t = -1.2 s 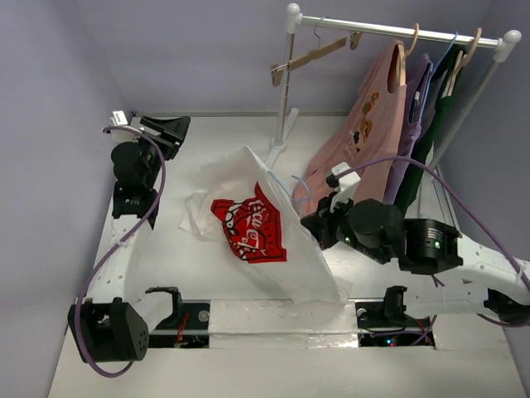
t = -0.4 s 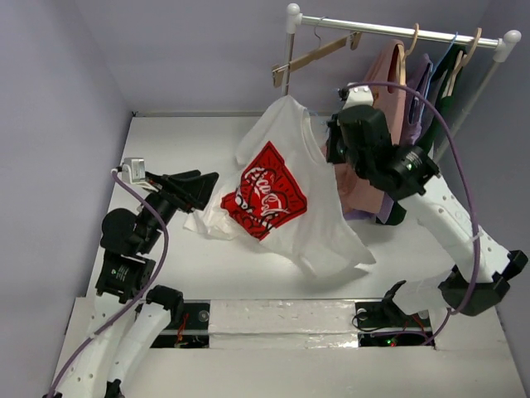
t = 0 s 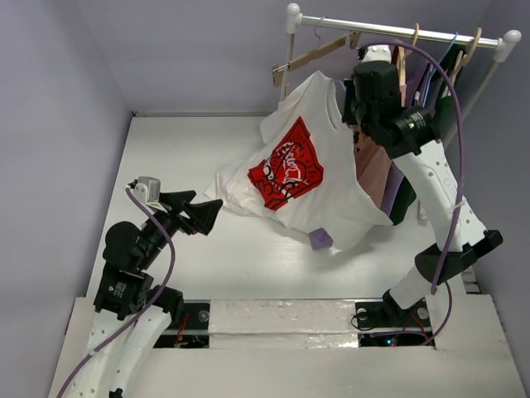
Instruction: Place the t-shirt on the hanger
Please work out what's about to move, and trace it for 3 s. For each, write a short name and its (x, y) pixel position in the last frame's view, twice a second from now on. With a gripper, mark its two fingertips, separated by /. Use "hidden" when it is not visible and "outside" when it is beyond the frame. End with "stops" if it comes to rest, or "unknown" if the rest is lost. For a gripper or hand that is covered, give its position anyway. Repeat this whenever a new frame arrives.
white t-shirt with red print: (302, 170) (319, 153) (321, 150) (314, 149) stops
blue wire hanger: (341, 116) (365, 90) (364, 81) (356, 75) stops
robot's left gripper: (196, 190)/(222, 199) (195, 199)/(222, 212) (196, 199)/(222, 212) (195, 199)/(222, 211) (195, 199)/(222, 211) (191, 198)/(219, 209) (178, 184)/(207, 196)
robot's right gripper: (352, 104)/(352, 104) (376, 75)/(376, 75) (372, 62)/(372, 62) (364, 70)/(364, 70) (352, 79)/(382, 79) (376, 101)/(409, 102) (437, 200)/(459, 181)

